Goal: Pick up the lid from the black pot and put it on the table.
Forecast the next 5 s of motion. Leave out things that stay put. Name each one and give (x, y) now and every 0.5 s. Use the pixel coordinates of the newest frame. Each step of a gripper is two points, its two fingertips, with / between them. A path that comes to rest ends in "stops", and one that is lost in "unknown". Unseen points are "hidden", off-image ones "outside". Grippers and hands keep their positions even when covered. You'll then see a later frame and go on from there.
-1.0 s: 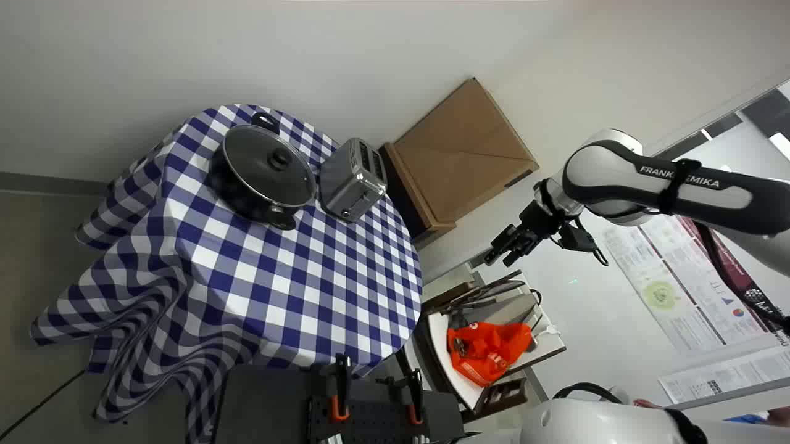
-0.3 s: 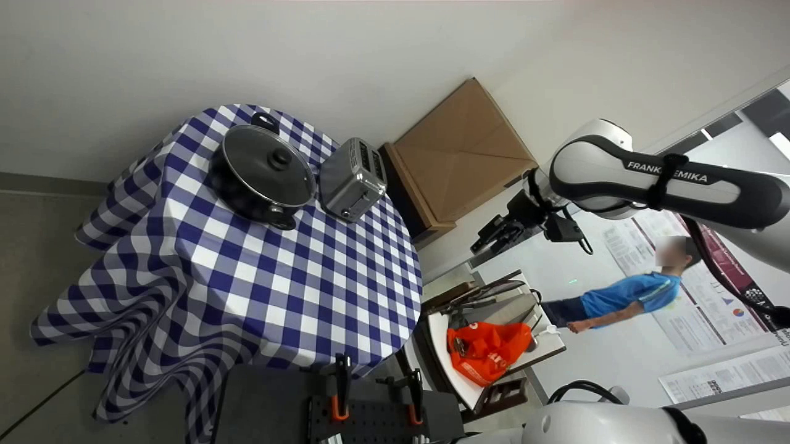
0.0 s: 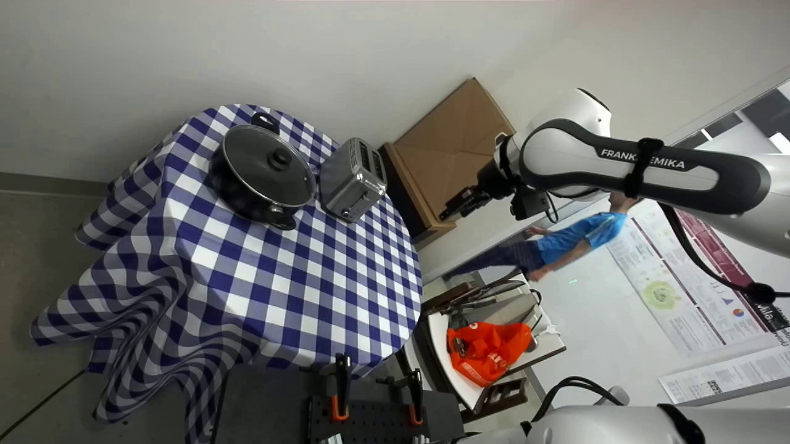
glass pot lid with black knob: (270, 165) (270, 165) (270, 165) (270, 165) (270, 165) (270, 165) (270, 165) (270, 165) (270, 165) (269, 163) (302, 161)
gripper: (462, 213)/(442, 219) (415, 165)/(393, 173) (407, 162)/(384, 168) (401, 174)/(377, 179) (370, 153)/(344, 154) (333, 140)/(305, 140) (308, 145)/(280, 146) (304, 154)/(277, 154) (292, 157)/(273, 158) (289, 155)/(275, 156) (302, 131)/(288, 131)

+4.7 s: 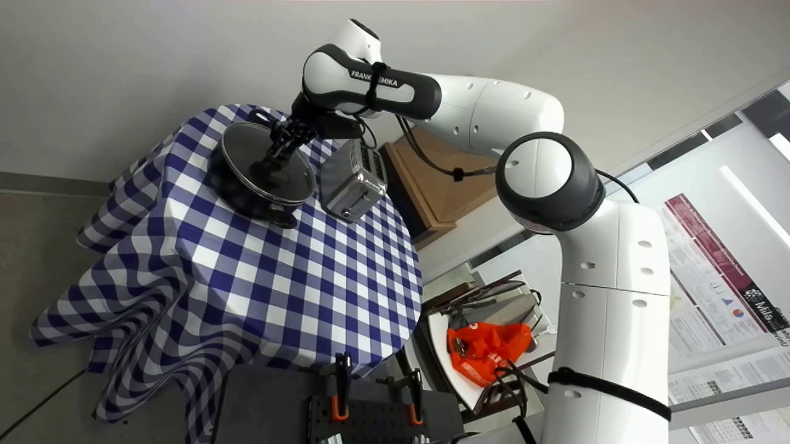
glass pot lid with black knob: (269, 162) (319, 161) (369, 161) (423, 197) (430, 243) (419, 277) (399, 295) (382, 290) (368, 273) stops
gripper: (289, 153)/(275, 154) (317, 120)/(304, 120) (383, 136)/(372, 136) (440, 195)/(429, 192) (448, 246)/(438, 243) (434, 274)/(423, 270) (413, 297)/(403, 294) (397, 288)/(386, 284) (382, 270)/(369, 264) (388, 263)/(369, 252) (392, 218)/(372, 207)

